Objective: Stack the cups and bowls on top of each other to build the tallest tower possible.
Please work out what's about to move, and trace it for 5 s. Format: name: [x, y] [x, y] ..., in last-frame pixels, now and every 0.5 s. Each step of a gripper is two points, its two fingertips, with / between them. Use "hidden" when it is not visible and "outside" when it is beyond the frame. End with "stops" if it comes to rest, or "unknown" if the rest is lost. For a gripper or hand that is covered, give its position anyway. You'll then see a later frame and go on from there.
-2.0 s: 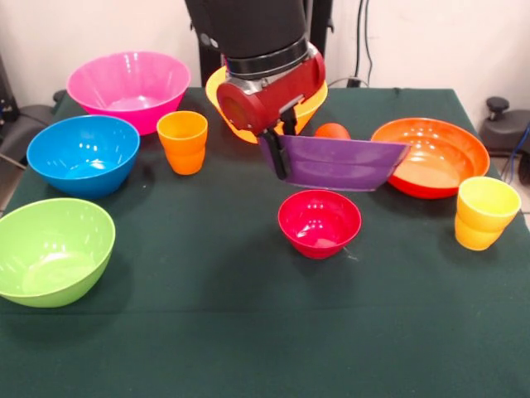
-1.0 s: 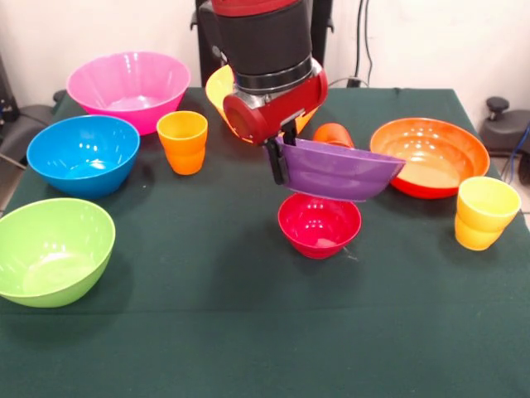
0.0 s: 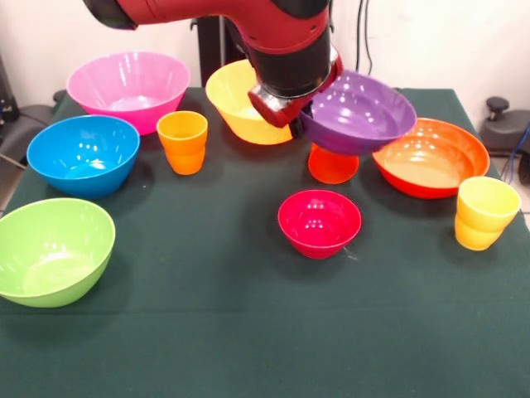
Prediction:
purple shallow bowl: [354, 112] [349, 87] [354, 89] [357, 90] [358, 95] [350, 104] [342, 117] [343, 126] [341, 131] [338, 131] [335, 135]
gripper: [305, 133]/[305, 133] [300, 113]/[300, 113] [304, 120]/[304, 120] [303, 123]/[303, 123] [309, 128]/[309, 128] [295, 136]/[295, 136] [291, 146]/[291, 146] [293, 155]/[293, 155] [291, 158]/[291, 158] [286, 155]/[286, 155] [284, 162]/[284, 162]

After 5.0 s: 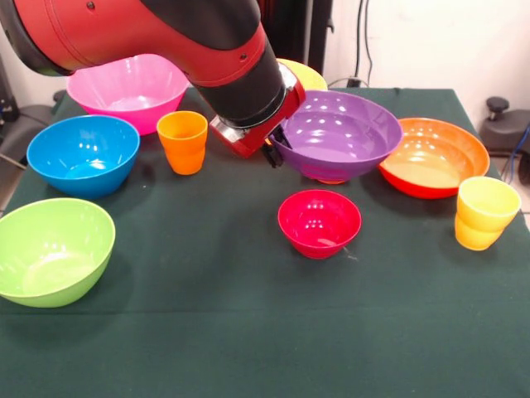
purple shallow bowl: [335, 135] [335, 152] [333, 160] [333, 163] [335, 174] [339, 180] [335, 183] stops
gripper: [284, 161]/[284, 161] [285, 174]/[285, 174] [283, 183]/[283, 183] [282, 186]/[282, 186] [282, 196]/[282, 196] [290, 204]/[290, 204] [290, 209]/[290, 209] stops

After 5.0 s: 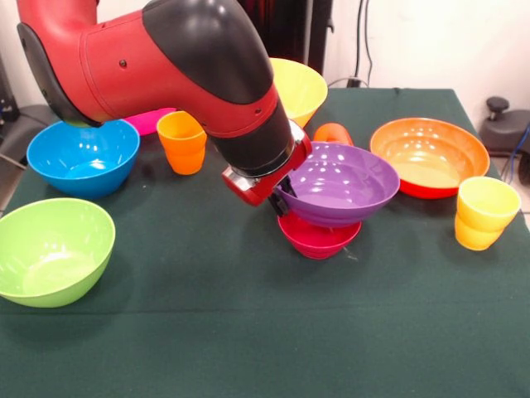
purple shallow bowl: [335, 184] [334, 185] [329, 188] [328, 190] [328, 190] [331, 193] [337, 198] stops
gripper: [290, 211]/[290, 211] [288, 214]/[288, 214] [286, 221]/[286, 221] [284, 224]/[284, 224] [284, 224]/[284, 224] [289, 231]/[289, 231] [295, 236]/[295, 236] [294, 237]/[294, 237] [293, 237]/[293, 237] [292, 239]/[292, 239] [290, 240]/[290, 240]

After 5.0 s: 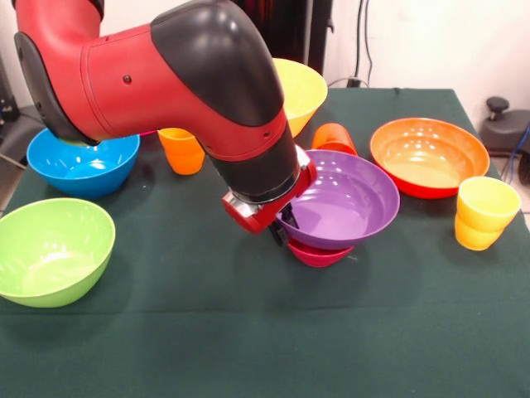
purple shallow bowl: [335, 200] [335, 201] [334, 201] [331, 201] [317, 200] [300, 198] [298, 200] [303, 202] [314, 201] [296, 198] [296, 199]
small red bowl: [320, 232] [320, 232] [319, 232] [318, 232] [314, 232] [307, 231] [306, 232] [321, 234] stops
gripper: [290, 240]/[290, 240] [289, 242]/[289, 242] [288, 242]/[288, 242] [285, 240]/[285, 240] [286, 238]/[263, 260] [277, 240]/[255, 262] [270, 239]/[247, 260] [261, 224]/[238, 245] [270, 181]/[247, 203] [280, 160]/[258, 181] [284, 170]/[262, 190]

